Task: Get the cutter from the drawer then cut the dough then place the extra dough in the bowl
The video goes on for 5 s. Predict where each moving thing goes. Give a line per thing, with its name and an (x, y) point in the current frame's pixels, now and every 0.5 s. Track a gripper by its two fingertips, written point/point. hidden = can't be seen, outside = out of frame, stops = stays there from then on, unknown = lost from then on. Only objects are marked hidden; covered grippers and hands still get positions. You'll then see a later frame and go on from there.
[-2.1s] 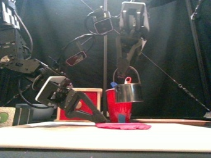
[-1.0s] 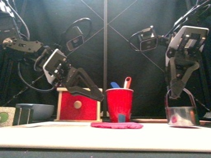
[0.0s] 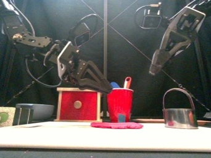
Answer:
left gripper: (111, 91)/(109, 93) (116, 100)/(113, 102) (110, 106)/(107, 107) (106, 111)/(103, 111) (106, 113)/(102, 113) (107, 124)/(102, 122) (107, 124)/(99, 123) (108, 122)/(102, 121) (108, 123)/(100, 121) (108, 124)/(100, 123) (107, 124)/(100, 123)
right gripper: (153, 74)/(150, 73) (155, 72)/(152, 70) (158, 75)/(155, 74) (161, 78)/(158, 77) (164, 80)/(161, 79) (167, 83)/(163, 82) (167, 84)/(165, 83) (168, 85)/(165, 83) (169, 86)/(166, 85) (171, 88)/(167, 86) (171, 88)/(167, 86)

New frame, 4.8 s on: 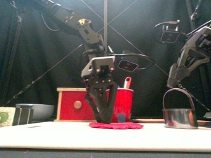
pink dough ring: (116, 125) (116, 125) (114, 126) (113, 117) (111, 108) (103, 95) (85, 80) (63, 72) (44, 81) (43, 97) (40, 101)
left gripper: (107, 124)/(100, 123) (107, 124)/(100, 123) (105, 124)/(100, 123) (107, 109)/(102, 108) (109, 94)/(104, 93) (103, 79)/(99, 78) (86, 67)/(83, 66) (64, 61)/(61, 61) (46, 71)/(44, 71) (45, 86)/(43, 85) (44, 91)/(41, 91)

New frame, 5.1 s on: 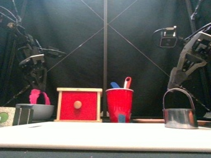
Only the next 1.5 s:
left gripper: (44, 92)/(40, 91) (46, 88)/(38, 92) (56, 71)/(53, 79) (59, 55)/(60, 64)
right gripper: (171, 91)/(167, 90) (170, 91)/(167, 89) (165, 83)/(161, 83) (150, 56)/(146, 65)

